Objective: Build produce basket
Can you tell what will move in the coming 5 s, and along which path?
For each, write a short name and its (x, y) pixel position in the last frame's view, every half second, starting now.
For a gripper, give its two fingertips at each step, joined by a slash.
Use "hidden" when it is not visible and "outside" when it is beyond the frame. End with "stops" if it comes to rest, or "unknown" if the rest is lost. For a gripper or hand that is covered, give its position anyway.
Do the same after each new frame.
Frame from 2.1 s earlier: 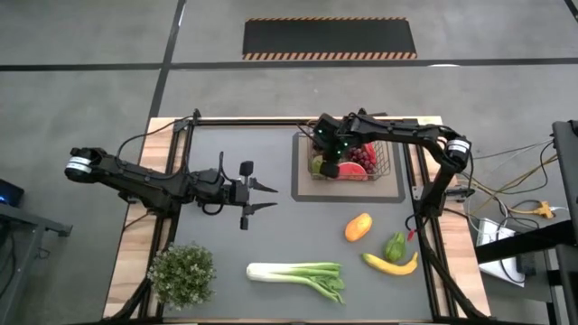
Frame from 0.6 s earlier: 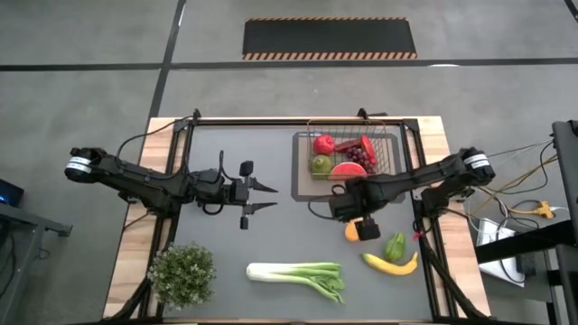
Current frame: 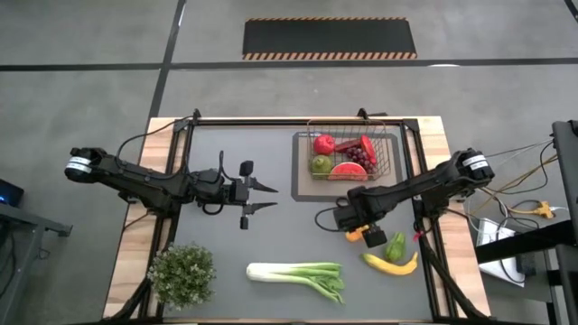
orange papaya: (359, 227) (358, 227) (345, 227) (324, 223) (315, 195) (324, 158) (344, 141) (350, 140) stops
robot's left gripper: (278, 192)/(277, 202) (278, 192)/(277, 202) (278, 192)/(277, 202) (278, 192)/(277, 202) (278, 192)/(277, 202) (278, 183)/(278, 192) (276, 177)/(277, 187) (276, 177)/(277, 186) (276, 177)/(277, 187) stops
robot's right gripper: (365, 230)/(359, 213) (361, 232)/(356, 218) (352, 231)/(348, 220) (331, 229)/(328, 217) (323, 198)/(322, 185) (333, 156)/(335, 144) (349, 142)/(353, 132) (351, 144)/(355, 135) (350, 146)/(356, 133) (351, 139)/(359, 126) (330, 160)/(335, 147)

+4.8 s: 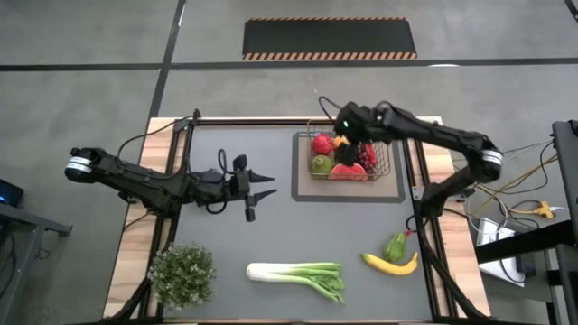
black grape bunch: hidden hidden hidden (206, 188) (207, 187) (209, 186) (221, 183) (241, 178) (261, 173) (269, 171) (269, 172)
robot's left gripper: (275, 180)/(277, 189) (253, 172)/(258, 177) (213, 170)/(220, 174) (208, 170)/(219, 178) (210, 172)/(219, 178) (218, 174)/(218, 174) (229, 165)/(229, 165) (254, 159)/(254, 159) (267, 178)/(267, 179) (280, 178)/(279, 189) (281, 173)/(280, 185)
robot's right gripper: (341, 145)/(348, 132) (326, 187)/(327, 172) (323, 199)/(324, 184) (323, 199)/(324, 185) (324, 200)/(325, 185) (325, 201)/(326, 187) (326, 202)/(327, 188) (323, 201)/(324, 186) stops

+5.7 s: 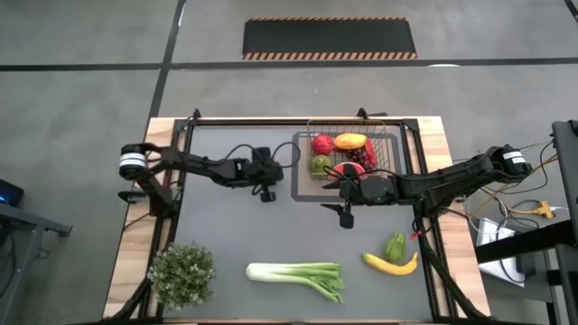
black grape bunch: (268, 173) (276, 181) (283, 188) (285, 190) (288, 190) (299, 176) (320, 148) (328, 146) (335, 144) (341, 143) (341, 144)
robot's left gripper: (280, 173)/(280, 174) (284, 172)/(284, 172) (292, 181)/(292, 181) (295, 183)/(295, 183) (294, 180)/(295, 186) (282, 168)/(283, 183) (273, 166)/(275, 181) (271, 167)/(274, 182) (272, 167)/(274, 182) (272, 167)/(274, 182) (274, 183)/(275, 198)
robot's right gripper: (320, 203)/(322, 188) (314, 202)/(316, 187) (295, 198)/(298, 182) (287, 191)/(289, 181) (288, 188)/(288, 188) (299, 173)/(299, 173) (329, 140)/(330, 139) (344, 141)/(344, 141) (341, 144)/(342, 143) (339, 140)/(347, 133) (338, 145)/(346, 137)

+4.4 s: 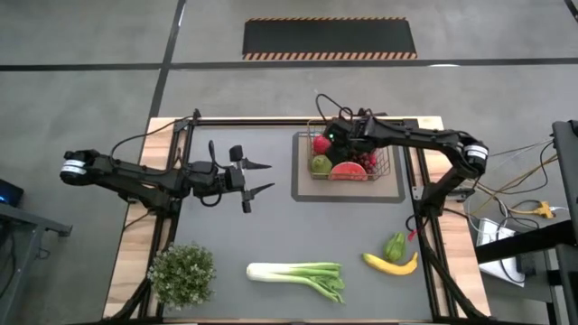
green and white celery: (298, 276) (298, 276) (298, 276) (298, 276) (298, 276) (298, 276) (298, 276) (298, 276) (298, 274) (300, 257) (304, 238)
robot's left gripper: (272, 167)/(274, 182) (273, 179)/(274, 193) (285, 204)/(284, 219) (288, 235)/(286, 250) (284, 253)/(279, 275) (281, 252)/(278, 274) (280, 252)/(277, 270) (277, 267)/(275, 287) (276, 267)/(274, 284) (276, 255)/(275, 259) (289, 224)/(289, 227)
robot's right gripper: (340, 141)/(347, 136) (340, 139)/(347, 131) (330, 181)/(334, 171) (327, 213)/(329, 201) (328, 218)/(330, 206) (328, 218)/(330, 206) (328, 218)/(330, 206) (328, 218)/(330, 207) (328, 218)/(330, 207) (327, 217)/(327, 205) (327, 209)/(327, 196)

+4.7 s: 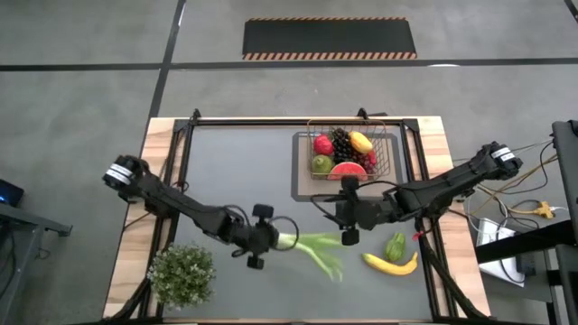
green and white celery: (301, 247) (307, 232) (313, 216) (312, 213) (309, 212) (303, 211) (302, 211) (302, 211) (301, 211) (301, 207) (303, 198)
robot's left gripper: (280, 240)/(279, 243) (292, 214)/(292, 217) (295, 204)/(295, 207) (296, 205)/(295, 208) (291, 202)/(290, 206) (284, 199)/(283, 202) (283, 197)/(283, 201) (283, 196)/(283, 200) (283, 196)/(283, 199) (283, 195)/(283, 198) (283, 188)/(283, 191)
robot's right gripper: (324, 215)/(324, 203) (329, 204)/(330, 191) (327, 190)/(329, 178) (322, 192)/(324, 180) (321, 198)/(322, 185) (318, 193)/(320, 180) (314, 195)/(319, 174) (314, 196)/(318, 174) (313, 199)/(317, 177) (302, 207)/(304, 183) (307, 184)/(315, 162)

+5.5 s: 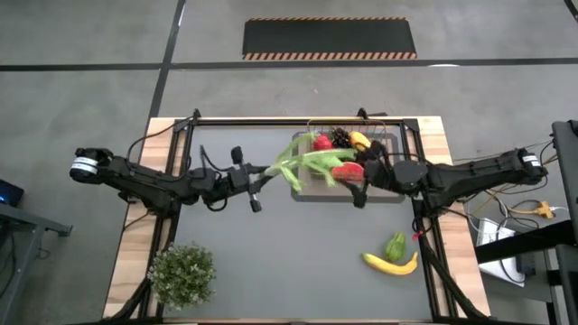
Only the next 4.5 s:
green and white celery: (303, 165) (302, 169) (301, 174) (301, 178) (301, 184) (305, 177) (326, 153) (344, 141) stops
robot's left gripper: (277, 168)/(278, 171) (281, 177)/(281, 180) (285, 181)/(285, 185) (285, 179)/(285, 182) (285, 177)/(286, 186) (282, 170)/(287, 191) stops
robot's right gripper: (334, 176)/(341, 155) (318, 186)/(321, 164) (292, 187)/(294, 163) (279, 191)/(279, 169) (277, 182)/(277, 180) (283, 171)/(283, 168) (315, 139)/(316, 137) (338, 136)/(339, 135) (336, 139)/(338, 137) (335, 143)/(339, 137)

